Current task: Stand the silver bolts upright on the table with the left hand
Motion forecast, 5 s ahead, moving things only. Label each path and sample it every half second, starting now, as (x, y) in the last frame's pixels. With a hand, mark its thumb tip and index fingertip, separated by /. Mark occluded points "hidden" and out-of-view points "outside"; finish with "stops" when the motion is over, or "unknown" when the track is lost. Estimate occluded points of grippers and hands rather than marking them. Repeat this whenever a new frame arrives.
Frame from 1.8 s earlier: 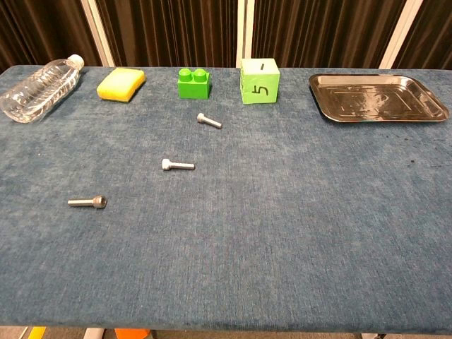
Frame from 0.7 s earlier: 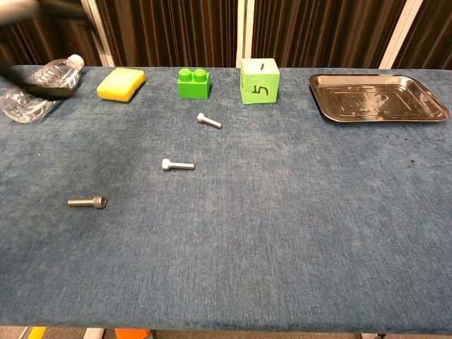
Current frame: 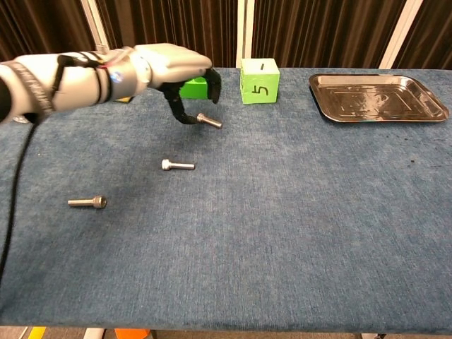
silver bolt: (209, 121) (209, 121) (209, 121) (210, 121) (213, 123) (217, 126) (219, 122) (210, 119) (200, 120) stops
five-fingered robot hand: (196, 121)/(215, 102) (208, 128)/(222, 114) (213, 130)/(220, 120) (214, 129)/(219, 122) (218, 125)/(222, 120) (222, 122)/(225, 117) (223, 117)/(224, 113) (212, 114)/(213, 109) (199, 114)/(203, 109) (171, 104)/(178, 96) (152, 119)/(161, 110)

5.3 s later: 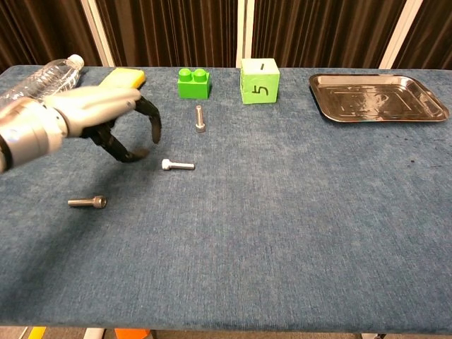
silver bolt: (177, 165) (177, 165) (177, 166) (177, 168) (180, 162) (177, 149) (168, 144) (162, 143) (157, 143) stops
five-fingered robot hand: (147, 152)/(156, 143) (181, 167)/(186, 155) (183, 173)/(187, 162) (188, 177)/(191, 169) (190, 165)/(193, 159) (184, 147)/(184, 142) (174, 139)/(174, 133) (166, 137)/(164, 132) (159, 137)/(158, 131) (143, 133)/(147, 124) (84, 134)/(91, 120)

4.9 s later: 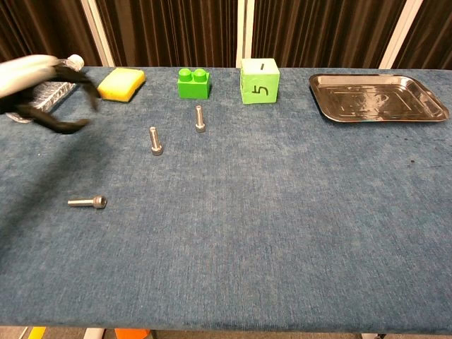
silver bolt: (88, 203) (88, 203) (88, 203) (88, 203) (95, 202) (95, 196) (78, 173) (84, 171) (83, 177) stops
five-fingered robot hand: (89, 122)/(95, 110) (65, 180)/(73, 162) (66, 206)/(71, 190) (72, 207)/(73, 198) (78, 206)/(80, 198) (76, 196)/(77, 189) (65, 168)/(67, 160) (73, 165)/(74, 158) (78, 167)/(83, 161) (48, 139)/(64, 124) (8, 102)/(30, 76)

